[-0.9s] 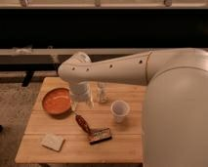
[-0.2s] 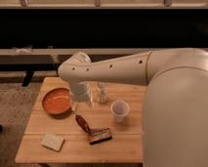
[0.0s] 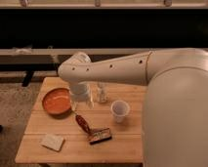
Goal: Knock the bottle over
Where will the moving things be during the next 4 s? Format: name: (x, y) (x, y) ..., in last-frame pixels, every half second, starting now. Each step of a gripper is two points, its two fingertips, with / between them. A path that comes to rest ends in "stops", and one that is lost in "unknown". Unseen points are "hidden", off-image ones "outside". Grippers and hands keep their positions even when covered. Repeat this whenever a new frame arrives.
clear plastic bottle: (102, 91) (102, 91) (102, 91) (102, 91) (102, 91) (102, 91) (102, 91) (101, 91) (98, 91)
robot's right gripper: (73, 110)/(94, 108) (73, 110)/(94, 108) (73, 110)/(94, 108) (74, 109)/(94, 107) (87, 97)/(105, 96) (93, 89)/(111, 88) (91, 88)/(108, 85) (90, 87)/(107, 82) (83, 87)/(100, 83)

